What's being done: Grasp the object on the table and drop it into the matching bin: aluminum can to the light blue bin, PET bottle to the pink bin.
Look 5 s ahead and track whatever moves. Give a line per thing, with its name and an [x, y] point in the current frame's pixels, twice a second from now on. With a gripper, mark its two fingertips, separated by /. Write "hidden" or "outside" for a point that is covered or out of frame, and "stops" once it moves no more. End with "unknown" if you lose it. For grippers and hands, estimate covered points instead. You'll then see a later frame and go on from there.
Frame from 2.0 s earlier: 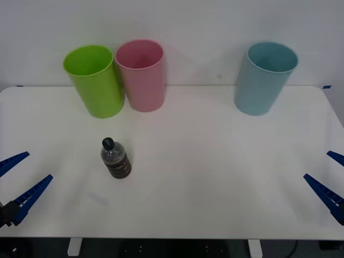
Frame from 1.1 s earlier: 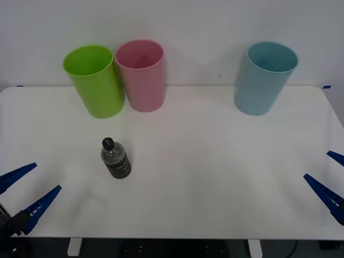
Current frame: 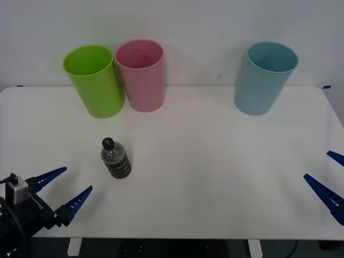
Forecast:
PET bottle with black cap: [116, 159] [116, 159] [116, 159] [116, 159] [116, 159] [116, 158] [111, 149] [103, 135] [95, 122] [78, 98] [77, 59]
robot's left gripper: [89, 186]/[65, 169] [102, 179]/[78, 164] [117, 171]/[94, 157] [127, 166]/[104, 153] [135, 163]/[113, 150] [129, 158]/[117, 151] [124, 155]/[120, 152] [120, 145]/[115, 143] [110, 121]/[105, 119] [86, 92]/[81, 91] [89, 53]/[84, 54]

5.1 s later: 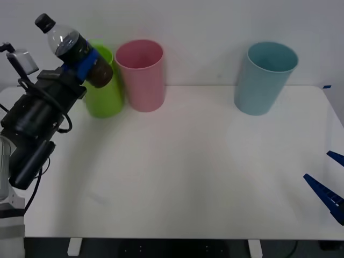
PET bottle with black cap: [77, 53] [102, 25] [117, 16] [129, 11] [134, 28] [144, 80] [148, 82] stops
robot's left gripper: [90, 47]/[85, 47] [112, 18]/[107, 19] [129, 12]/[122, 13] [136, 9]/[130, 9] [140, 10]/[129, 9] [148, 10]/[118, 10] [141, 16]/[112, 19] [123, 36]/[96, 37] [94, 59]/[68, 56] [64, 94]/[40, 84] [44, 128]/[20, 113]

